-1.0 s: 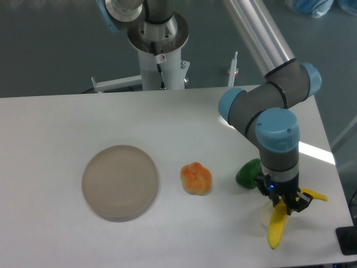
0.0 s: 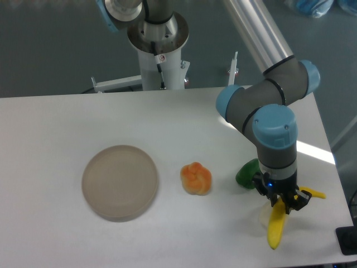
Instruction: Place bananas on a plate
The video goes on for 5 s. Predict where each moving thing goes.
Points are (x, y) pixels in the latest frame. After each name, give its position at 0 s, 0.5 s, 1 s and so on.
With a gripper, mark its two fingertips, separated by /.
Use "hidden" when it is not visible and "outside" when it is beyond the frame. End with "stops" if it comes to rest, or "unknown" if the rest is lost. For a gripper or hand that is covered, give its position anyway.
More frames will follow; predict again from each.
yellow banana: (284, 210) (250, 199) (204, 188) (143, 177) (124, 172) (119, 170) (118, 170) (117, 171) stops
gripper: (287, 212)/(276, 206) (266, 201)/(254, 198) (211, 189)/(200, 186) (144, 176)/(134, 174) (123, 171)/(113, 169) (124, 169)/(116, 166) (123, 171)/(115, 167) (121, 171)/(113, 168) (121, 172)/(113, 168) (126, 174)/(105, 164) (146, 169)/(120, 161)

